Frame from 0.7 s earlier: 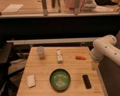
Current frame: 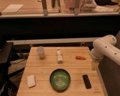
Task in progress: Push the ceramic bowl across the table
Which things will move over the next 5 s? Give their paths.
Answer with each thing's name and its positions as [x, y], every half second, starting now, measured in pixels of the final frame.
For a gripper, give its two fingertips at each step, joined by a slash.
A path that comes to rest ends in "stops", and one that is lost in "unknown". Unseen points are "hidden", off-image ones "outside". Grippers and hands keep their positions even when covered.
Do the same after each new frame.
robot's right gripper: [93, 69]/[89, 55] [93, 69]/[89, 55] [93, 69]/[89, 55] [92, 70]/[88, 57] [88, 74]/[84, 60] [85, 77]/[80, 63] [84, 79]/[79, 66] [83, 80]/[78, 67] [83, 81]/[78, 68] [83, 82]/[77, 69] [82, 82]/[77, 69]

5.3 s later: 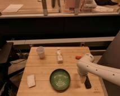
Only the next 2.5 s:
green ceramic bowl: [60, 80] [60, 80] [60, 80] [60, 80] [58, 80] [54, 81]
robot's right gripper: [82, 82]/[77, 71] [80, 80]/[78, 74] [78, 78]/[77, 77] [75, 79]/[75, 77] [70, 79]/[69, 78] [66, 79]/[65, 78]

